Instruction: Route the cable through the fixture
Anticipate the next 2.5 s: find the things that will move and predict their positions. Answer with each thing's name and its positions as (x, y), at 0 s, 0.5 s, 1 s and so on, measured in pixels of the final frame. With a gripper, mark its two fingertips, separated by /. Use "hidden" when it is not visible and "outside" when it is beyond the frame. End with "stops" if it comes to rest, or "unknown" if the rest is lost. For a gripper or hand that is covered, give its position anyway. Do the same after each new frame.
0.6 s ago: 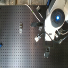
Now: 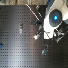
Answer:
white cable with colored tape marks: (44, 24) (42, 24) (42, 24) (41, 24) (40, 24) (39, 24)
robot's right gripper: (45, 26)/(45, 25) (42, 25)/(42, 24) (40, 24)/(40, 23) (39, 24)/(39, 23) (38, 24)/(38, 23) (37, 24)/(37, 23)

